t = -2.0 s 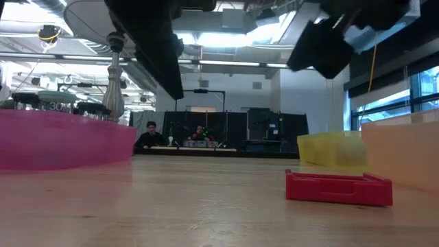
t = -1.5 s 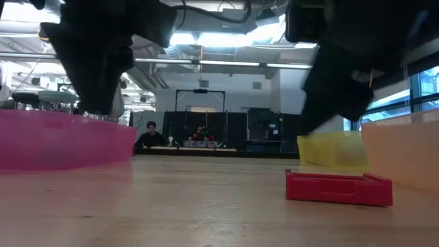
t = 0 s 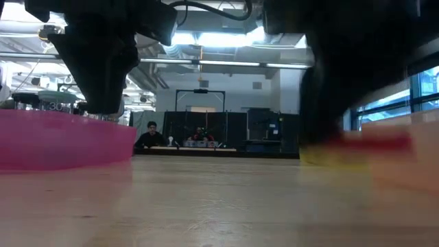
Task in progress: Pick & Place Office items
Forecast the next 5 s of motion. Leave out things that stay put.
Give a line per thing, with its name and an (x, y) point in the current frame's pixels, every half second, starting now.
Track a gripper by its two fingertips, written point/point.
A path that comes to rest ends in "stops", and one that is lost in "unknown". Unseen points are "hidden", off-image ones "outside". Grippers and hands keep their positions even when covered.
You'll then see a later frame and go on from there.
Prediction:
robot's left gripper: (114, 114)/(101, 115) (115, 114)/(103, 115) (123, 112)/(114, 115) (127, 112)/(120, 115) (149, 110)/(146, 108) (155, 108)/(154, 108) (160, 107)/(161, 105) (207, 58)/(219, 33) outside outside outside
robot's right gripper: (304, 154)/(300, 155) (328, 19)/(325, 39) outside outside outside outside outside outside outside outside outside

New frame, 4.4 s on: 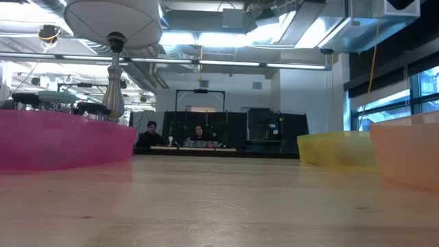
robot's left gripper: outside outside outside outside outside outside outside outside (148, 7)/outside (127, 24)/outside (125, 76)/(130, 60)
robot's right gripper: outside outside outside outside outside outside/(386, 16) outside/(387, 17) outside/(388, 40) (424, 2)/(385, 42) (418, 4)/(382, 43) (389, 23)/(367, 53)

